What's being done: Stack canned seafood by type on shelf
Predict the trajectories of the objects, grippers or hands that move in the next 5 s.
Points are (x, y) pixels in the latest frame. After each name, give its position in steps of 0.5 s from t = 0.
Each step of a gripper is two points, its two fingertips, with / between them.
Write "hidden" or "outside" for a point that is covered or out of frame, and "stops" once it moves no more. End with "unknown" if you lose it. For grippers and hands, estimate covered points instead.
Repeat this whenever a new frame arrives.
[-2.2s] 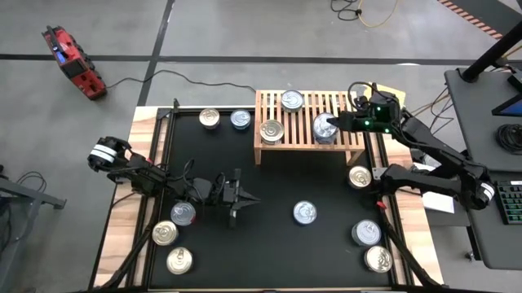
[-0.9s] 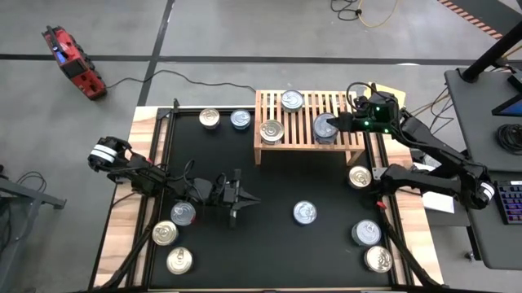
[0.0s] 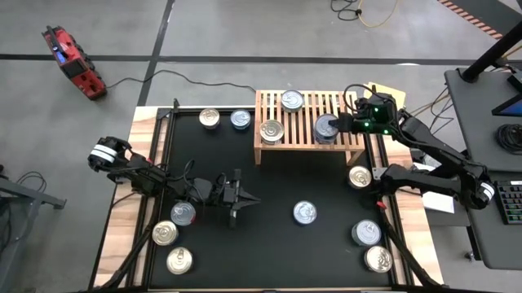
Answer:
left gripper: (260, 199)/(260, 202) (260, 199)/(260, 202) (260, 199)/(260, 202) (260, 199)/(260, 202) (260, 199)/(260, 202) (260, 199)/(260, 202) (260, 199)/(260, 202) (260, 200)/(260, 203) (251, 201)/(251, 204) (248, 205)/(247, 209) (258, 210)/(257, 215)
right gripper: (328, 122)/(329, 133) (328, 122)/(329, 133) (326, 122)/(329, 133) (325, 121)/(328, 134) (330, 112)/(335, 123) (325, 128)/(329, 143) (320, 148)/(325, 165) (320, 190)/(327, 207) (315, 204)/(319, 220) (305, 206)/(310, 223) (302, 205)/(307, 220)

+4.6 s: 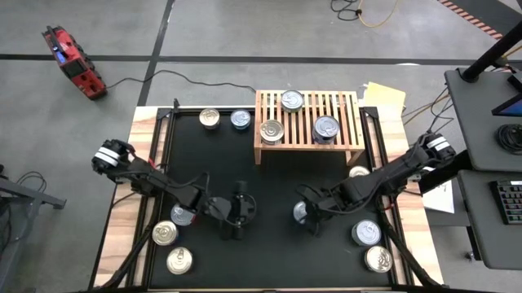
teal can with silver lid: (304, 213) (304, 213) (304, 213) (304, 213) (304, 213) (304, 213) (304, 213) (304, 213) (304, 213) (299, 211) (293, 208)
left gripper: (247, 206)/(246, 210) (260, 211)/(259, 216) (272, 212)/(271, 220) (285, 214)/(283, 223) (290, 211)/(291, 226) (292, 209)/(294, 226) (293, 208)/(296, 225) (293, 208)/(296, 225) (293, 208)/(296, 225) (292, 205)/(294, 222) (290, 203)/(292, 218)
right gripper: (303, 207)/(308, 223) (302, 204)/(307, 219) (303, 207)/(309, 211) (303, 209)/(312, 203) (306, 209)/(312, 202) (310, 210)/(315, 203) (314, 212)/(317, 205) (311, 212)/(314, 208) (308, 215)/(310, 208) (302, 214)/(304, 205) (297, 213)/(299, 203)

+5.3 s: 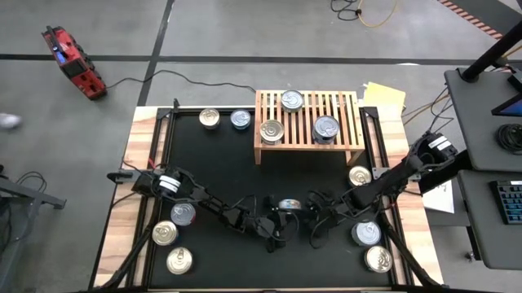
teal can with silver lid: (290, 207) (294, 207) (297, 207) (297, 206) (287, 202) (283, 197) (281, 192) (281, 192) (282, 202) stops
left gripper: (290, 202)/(291, 216) (291, 201)/(293, 216) (291, 201)/(294, 218) (283, 216)/(283, 227) (268, 212)/(268, 216) (266, 199)/(266, 203) (261, 193)/(261, 196) (250, 207)/(249, 211) (261, 200)/(261, 206) (266, 200)/(267, 216) (269, 199)/(271, 217)
right gripper: (294, 212)/(295, 201) (296, 213)/(298, 201) (298, 213)/(300, 200) (298, 212)/(301, 199) (291, 207)/(294, 195) (288, 200)/(290, 190) (287, 194)/(286, 186) (288, 196)/(287, 186) (288, 206)/(288, 194) stops

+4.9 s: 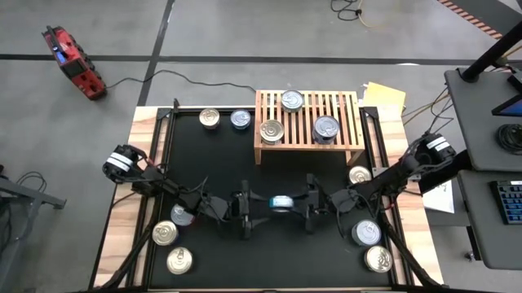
teal can with silver lid: (281, 204) (280, 205) (280, 207) (274, 198) (268, 189) (255, 190) (254, 188) (255, 190) (259, 186) (277, 170) (299, 158)
left gripper: (268, 200)/(270, 219) (272, 192)/(274, 211) (276, 199)/(277, 213) (270, 191)/(271, 204) (263, 183)/(266, 195) (251, 189)/(250, 193) (251, 187)/(250, 192) (252, 190)/(250, 194) (251, 187)/(245, 182) (248, 168)/(246, 178) (241, 162)/(242, 177)
right gripper: (289, 209)/(289, 197) (287, 211)/(287, 198) (287, 212)/(287, 199) (289, 214)/(286, 194) (291, 216)/(285, 189) (285, 220)/(281, 203) (264, 204)/(261, 194) (260, 201)/(258, 190) (263, 196)/(261, 186) (280, 181)/(280, 170) (300, 167)/(302, 157)

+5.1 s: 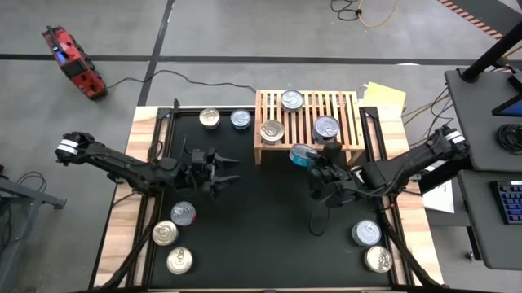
teal can with silver lid: (303, 155) (299, 145) (297, 139) (295, 140) (295, 139) (297, 136) (299, 132) stops
left gripper: (240, 161)/(241, 177) (240, 162)/(240, 178) (240, 163)/(241, 179) (241, 163)/(242, 179) (241, 164)/(242, 180) (241, 164)/(242, 180) (241, 164)/(242, 180) (241, 164)/(242, 180) (241, 160)/(244, 177) (241, 147)/(247, 166) (241, 145)/(246, 164)
right gripper: (304, 164)/(307, 154) (299, 154)/(302, 144) (296, 149)/(299, 139) (294, 149)/(299, 138) (294, 147)/(299, 135) (295, 143)/(299, 132) (296, 139)/(300, 127) (298, 137)/(302, 124) (298, 139)/(304, 122) stops

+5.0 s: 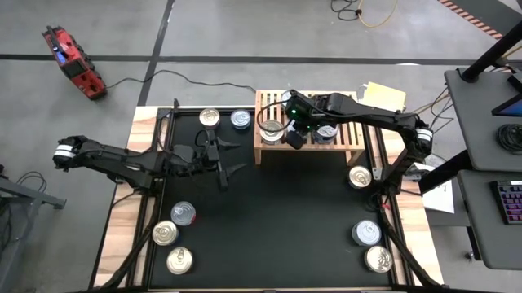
left gripper: (241, 145)/(246, 164) (242, 145)/(247, 164) (240, 149)/(244, 168) (235, 171)/(237, 189) (212, 200)/(204, 216) (195, 211)/(180, 223) (194, 211)/(178, 223) (199, 210)/(186, 224) (203, 207)/(193, 224) (205, 205)/(196, 222) (215, 203)/(208, 222)
right gripper: (294, 140)/(300, 122) (294, 141)/(301, 122) (294, 142)/(302, 122) (293, 149)/(298, 129) (288, 170)/(286, 151) (286, 190)/(280, 174) (283, 202)/(282, 185) (281, 206)/(282, 188) (281, 206)/(283, 188) (285, 204)/(287, 186) (292, 200)/(298, 181)

